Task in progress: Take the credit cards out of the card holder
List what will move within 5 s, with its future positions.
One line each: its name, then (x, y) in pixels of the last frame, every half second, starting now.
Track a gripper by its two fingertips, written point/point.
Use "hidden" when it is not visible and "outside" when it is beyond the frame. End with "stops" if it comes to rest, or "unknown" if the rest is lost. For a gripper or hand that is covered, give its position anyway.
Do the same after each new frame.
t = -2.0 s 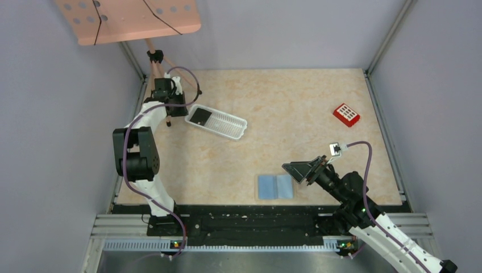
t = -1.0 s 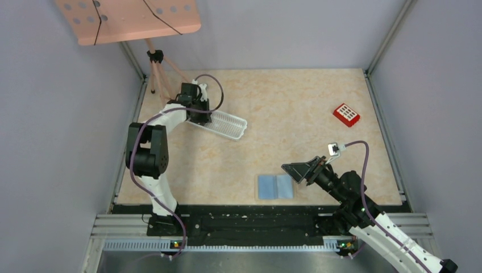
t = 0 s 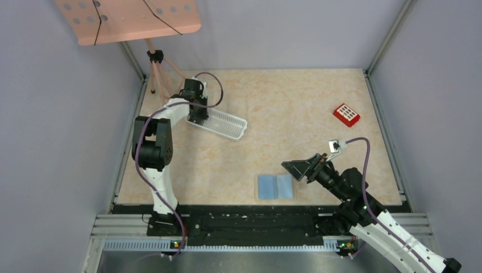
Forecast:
robot's left gripper: (204, 119)/(206, 119) (216, 114)/(218, 114) (241, 149)/(243, 149) (242, 174)/(244, 174) (228, 164)/(231, 165) (216, 161)/(219, 162) (215, 162)/(219, 163) (221, 166)/(225, 167) (232, 173)/(235, 174) (239, 177)/(244, 178) (247, 179)/(249, 179)
robot's right gripper: (282, 162)/(291, 161) (279, 168)/(289, 170) (277, 180)/(282, 183) (276, 184)/(285, 188) (263, 181)/(279, 182) (258, 188)/(276, 186) (265, 187)/(274, 186) (269, 187)/(272, 187) (270, 183)/(271, 184) stops

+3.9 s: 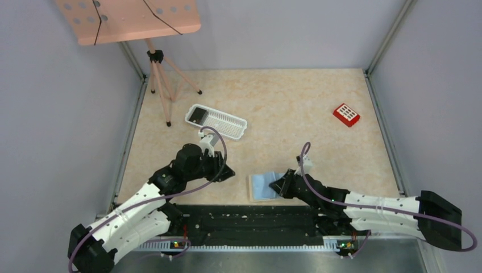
robot's left gripper: (231, 172)/(234, 173) (238, 178)/(243, 178) (245, 178)/(249, 179) (249, 179)/(249, 179) (250, 180)/(250, 180) (250, 180)/(250, 180) (249, 181)/(249, 181) (243, 183)/(243, 183) (237, 181)/(241, 181) (240, 177)/(243, 178) (246, 182)/(247, 182)
robot's right gripper: (270, 184)/(271, 184) (269, 181)/(269, 181) (267, 181)/(268, 182) (265, 182)/(274, 184) (259, 182)/(271, 182) (257, 182)/(269, 182) (259, 182)/(263, 182) (259, 182)/(265, 182) (261, 182)/(265, 182) (261, 182)/(270, 182) (266, 183)/(277, 183)

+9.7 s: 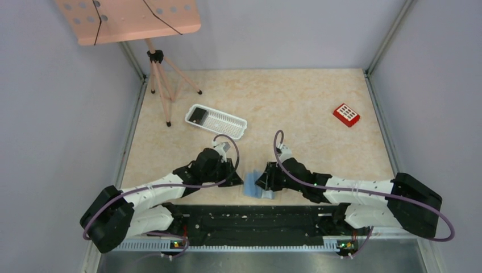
robot's left gripper: (240, 182)/(243, 182) (240, 182)/(243, 182) (245, 186)/(246, 186) (249, 189)/(249, 189) (229, 172)/(234, 172) (212, 169)/(220, 168) (209, 170)/(217, 170) (209, 171)/(217, 170) (206, 166)/(222, 164) (201, 155)/(221, 156) (194, 145)/(215, 150)
robot's right gripper: (255, 182)/(261, 181) (263, 179)/(273, 179) (265, 183)/(273, 183) (257, 179)/(264, 179) (254, 182)/(267, 182) (246, 183)/(263, 182) (251, 183)/(261, 182) (249, 183)/(258, 182) (252, 172)/(274, 169) (280, 161)/(303, 159) (291, 156)/(315, 154)

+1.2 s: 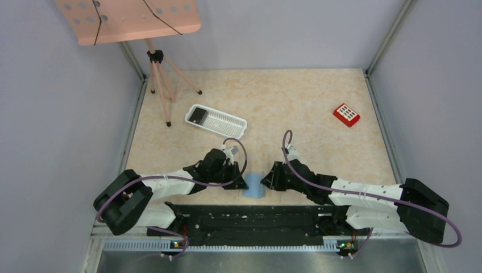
robot's left gripper: (248, 187)/(248, 187) (245, 183)/(246, 183) (220, 171)/(227, 170) (209, 170)/(217, 169) (209, 171)/(217, 170) (210, 171)/(218, 171) (203, 162)/(223, 160) (199, 152)/(219, 155) (188, 140)/(211, 144) (193, 142)/(215, 147) (204, 144)/(225, 152)
robot's right gripper: (261, 181)/(265, 181) (257, 181)/(268, 181) (250, 182)/(264, 182) (245, 183)/(263, 182) (251, 182)/(256, 181) (246, 182)/(261, 179) (264, 165)/(287, 162) (285, 160)/(308, 159) (296, 152)/(320, 152) (294, 149)/(318, 148) (283, 151)/(306, 147)

